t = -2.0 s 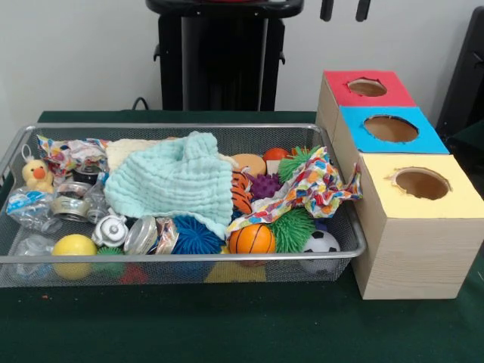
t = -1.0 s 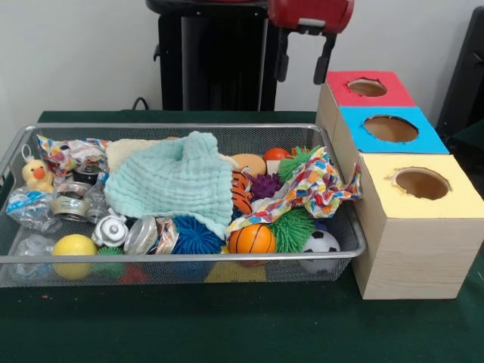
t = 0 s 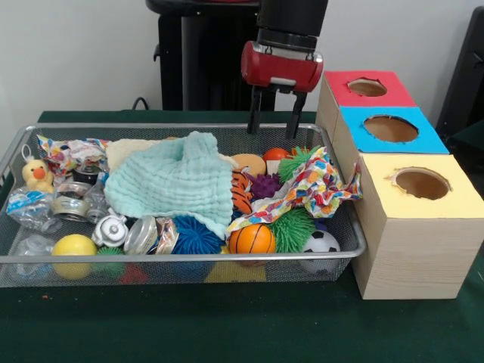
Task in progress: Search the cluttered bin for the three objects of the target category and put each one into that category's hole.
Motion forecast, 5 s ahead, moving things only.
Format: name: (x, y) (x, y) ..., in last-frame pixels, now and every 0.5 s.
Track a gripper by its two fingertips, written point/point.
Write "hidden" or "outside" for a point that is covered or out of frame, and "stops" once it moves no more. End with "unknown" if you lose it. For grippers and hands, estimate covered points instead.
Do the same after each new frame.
orange striped plush tiger: (238, 192) (238, 192) (238, 192) (240, 194) (244, 196) (243, 195) (242, 195) (236, 195) (225, 194) (220, 195) (225, 195)
gripper: (282, 137)/(255, 134) (269, 150)/(242, 147) (257, 164)/(231, 162) (262, 176)/(236, 174) (272, 181)/(247, 178) (284, 178)/(260, 175) (279, 186)/(255, 183) (253, 193)/(228, 189) (225, 194)/(199, 189) (222, 203)/(195, 198) (232, 212)/(206, 208)

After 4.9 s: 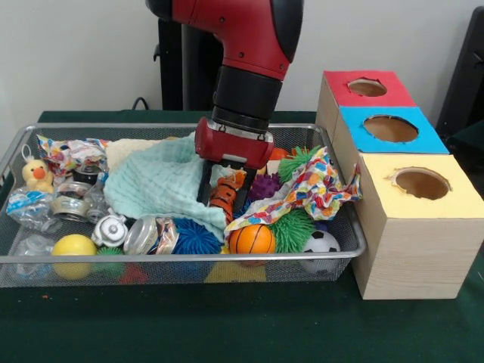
orange striped plush tiger: (225, 195) (229, 195) (232, 194) (233, 193) (236, 191) (240, 188) stops
gripper: (230, 211)/(204, 207) (236, 216)/(209, 212) (236, 214)/(209, 209) (238, 212)/(211, 207) (241, 208)/(215, 203) (247, 201)/(221, 196) (252, 197)/(226, 192) (253, 195)/(227, 190) (254, 189)/(229, 183) (252, 188)/(227, 181) (247, 189)/(228, 183)

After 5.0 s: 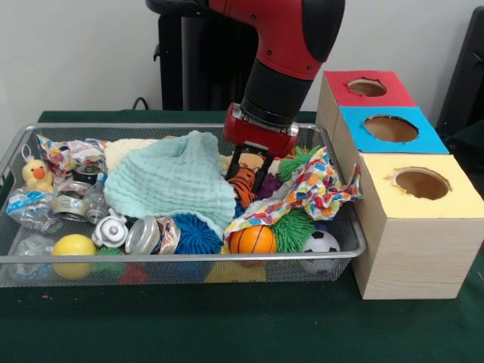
orange striped plush tiger: (241, 185) (234, 183) (239, 152) (272, 92) (303, 70) (336, 58) (358, 53) (367, 53) (366, 73) (364, 82) (371, 76)
gripper: (249, 189)/(227, 183) (234, 184)/(229, 183) (239, 162)/(235, 160) (273, 86)/(269, 85) (302, 51)/(297, 50) (340, 54)/(335, 54) (363, 49)/(358, 49) (371, 45)/(367, 45) (372, 62)/(368, 62) (368, 76)/(364, 76) (375, 71)/(371, 71)

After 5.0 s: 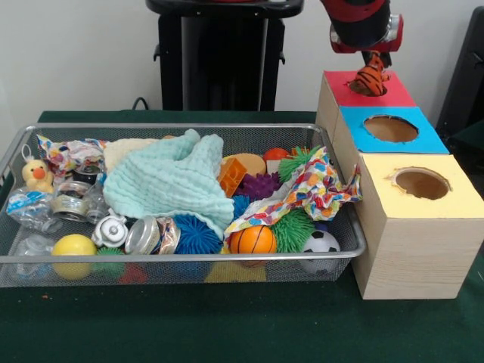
gripper: (376, 68)/(372, 68) (377, 59)/(373, 59) (373, 63)/(368, 63) (381, 64)/(358, 65) (380, 64)/(357, 65) (370, 67)/(366, 67) (374, 72)/(370, 72) (380, 71)/(377, 72) (398, 70)/(374, 72) (391, 70)/(367, 73) (383, 74)/(359, 78)

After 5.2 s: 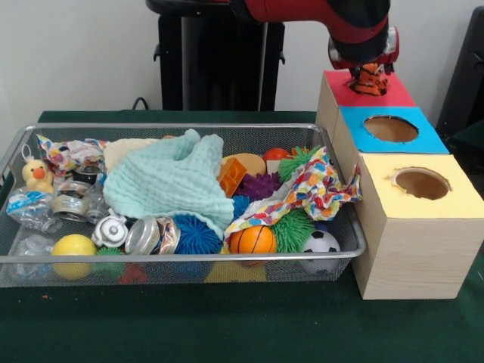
gripper: (381, 75)/(357, 79) (378, 75)/(355, 79) (378, 64)/(353, 69) (377, 54)/(350, 59) (359, 63)/(332, 68) (316, 78)/(288, 81) (275, 89)/(245, 88) (223, 93)/(191, 89) (138, 93)/(103, 85) (65, 106)/(27, 94) (50, 130)/(13, 119)

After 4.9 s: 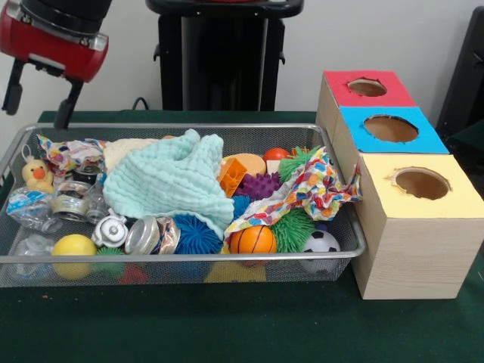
gripper: (47, 124)/(9, 113) (65, 149)/(30, 141) (75, 169)/(41, 163) (62, 172)/(30, 166) (37, 169)/(4, 162) (51, 191)/(20, 186) (57, 194)/(28, 190) (52, 187)/(23, 182) (46, 180)/(18, 176) (50, 179)/(22, 175) (56, 176)/(30, 173)

